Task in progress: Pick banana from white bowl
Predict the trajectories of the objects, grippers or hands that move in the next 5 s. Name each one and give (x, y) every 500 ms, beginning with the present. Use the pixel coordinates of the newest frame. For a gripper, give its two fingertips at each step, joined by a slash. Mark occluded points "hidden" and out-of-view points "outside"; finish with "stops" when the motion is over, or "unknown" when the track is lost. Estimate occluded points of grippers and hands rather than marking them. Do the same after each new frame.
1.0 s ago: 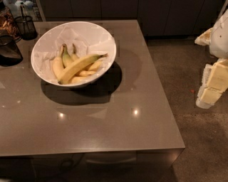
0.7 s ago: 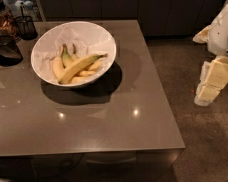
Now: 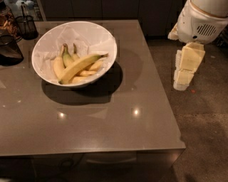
robot gripper: (180, 88)/(169, 37) (163, 81)/(151, 33) (154, 75)/(143, 27) (133, 62)/(121, 18) (121, 57)/(108, 16) (114, 56)/(100, 17) (108, 55)/(93, 18) (102, 56)/(89, 26) (97, 57)/(87, 34) (95, 61)/(86, 41) (93, 65)/(85, 46)

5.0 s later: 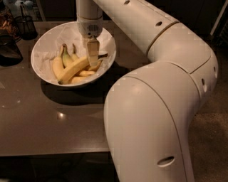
long yellow banana: (79, 65) (79, 65) (79, 65) (79, 64) (78, 63) (78, 62) (79, 62) (79, 61) (79, 60) (74, 62) (73, 67)
robot gripper: (93, 65)/(85, 46) (93, 68)/(85, 51) (93, 70)/(86, 56) (93, 67)/(88, 58) (92, 65)/(89, 57) (92, 63)/(89, 56) (94, 63)/(90, 56) (94, 63)/(91, 55) (94, 61)/(91, 53) (91, 64)/(89, 55) (92, 69)/(90, 59)

